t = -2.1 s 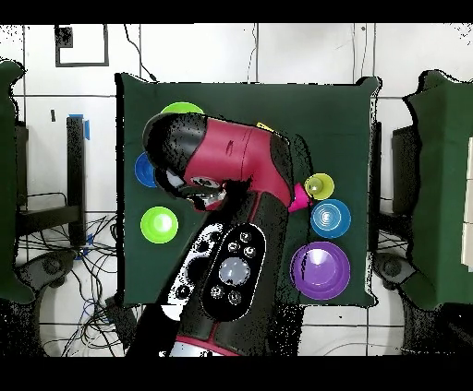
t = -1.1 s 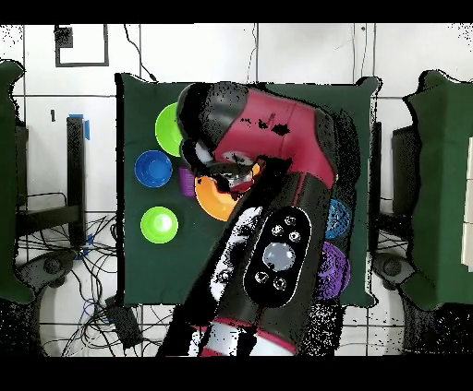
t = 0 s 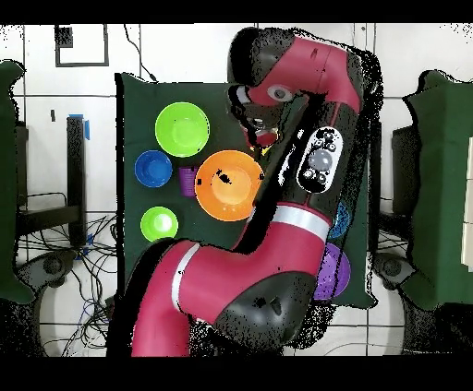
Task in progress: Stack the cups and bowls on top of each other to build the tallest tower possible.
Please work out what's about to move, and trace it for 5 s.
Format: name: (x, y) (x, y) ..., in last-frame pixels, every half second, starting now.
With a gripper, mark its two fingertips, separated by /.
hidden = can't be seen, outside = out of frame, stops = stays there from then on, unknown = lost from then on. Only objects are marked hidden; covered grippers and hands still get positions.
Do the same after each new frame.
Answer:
gripper: (256, 143)/(260, 156) (262, 136)/(266, 149) (260, 124)/(264, 137) (259, 116)/(262, 128) (257, 113)/(259, 125) (258, 110)/(260, 121) (268, 105)/(269, 117) (281, 97)/(281, 108) (284, 92)/(283, 104) (289, 87)/(288, 99) (288, 85)/(287, 98)

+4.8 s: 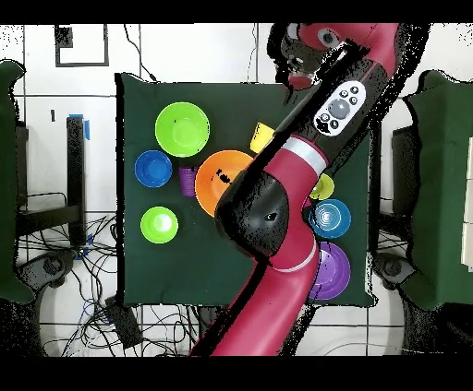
gripper: (289, 86)/(288, 99) (285, 84)/(285, 97) (278, 87)/(277, 100) (271, 98)/(270, 109) (270, 117)/(271, 126) (268, 119)/(271, 128) (273, 114)/(275, 124) (275, 111)/(277, 121) (275, 111)/(277, 121) (275, 112)/(277, 122) (272, 114)/(274, 125)

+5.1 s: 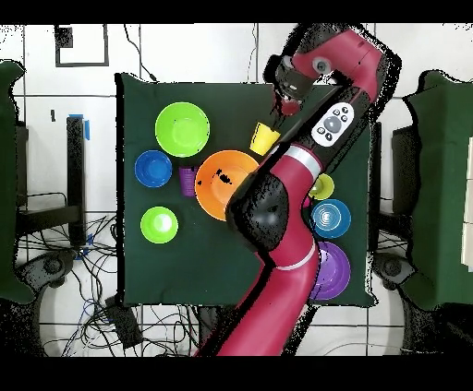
yellow cup: (264, 139) (264, 139) (264, 139) (264, 139) (263, 138) (260, 132) (258, 129) (254, 124) (256, 122) (263, 117) (266, 111)
gripper: (270, 116)/(272, 126) (264, 120)/(266, 130) (259, 125)/(262, 134) (257, 128)/(259, 137) (260, 132)/(260, 133) (259, 132)/(259, 132) (259, 131)/(259, 131) (252, 127)/(252, 127) (254, 129)/(254, 129) (268, 122)/(268, 122) (270, 112)/(270, 112)

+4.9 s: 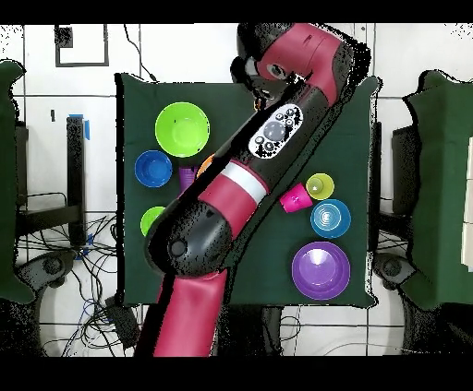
gripper: (271, 114)/(271, 114) (264, 113)/(264, 113) (266, 116)/(266, 116) (280, 125)/(280, 125) (286, 131)/(286, 131) (275, 131)/(275, 131) (265, 127)/(265, 127) (254, 129)/(254, 129) (242, 138)/(242, 138) (245, 133)/(245, 133) (245, 137)/(245, 137)

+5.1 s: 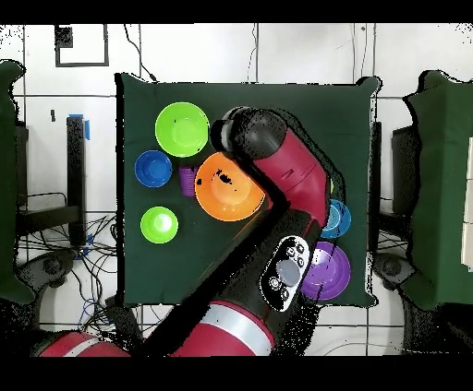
yellow cup: hidden hidden hidden hidden (228, 159) (225, 164) (233, 166) (243, 169) (239, 173) (231, 175) (227, 175)
gripper: (242, 140)/(242, 140) (223, 153)/(223, 153) (221, 159)/(221, 159) (235, 164)/(235, 164) (230, 173)/(230, 173) (224, 178)/(224, 178) (234, 178)/(234, 178) (250, 179)/(250, 179) (242, 185)/(242, 185) (234, 186)/(234, 186) (229, 185)/(229, 185)

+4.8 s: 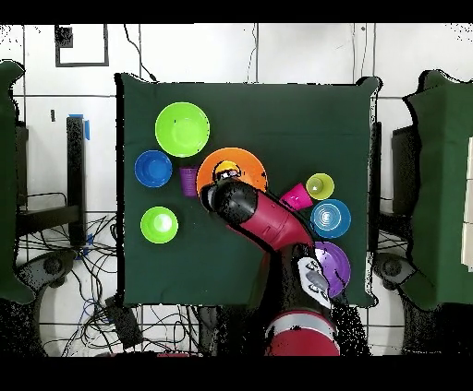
yellow cup: (227, 175) (227, 176) (225, 184) (228, 185) (228, 185) (228, 185) hidden hidden hidden (228, 185) (228, 185)
gripper: (231, 186)/(231, 186) (231, 187)/(231, 187) (229, 195)/(229, 195) (229, 195)/(229, 196) (227, 188)/(231, 201) (224, 187)/(228, 201) (217, 183)/(222, 197) (224, 172)/(229, 186) (227, 160)/(232, 174) (226, 140)/(231, 155) (224, 121)/(228, 136)

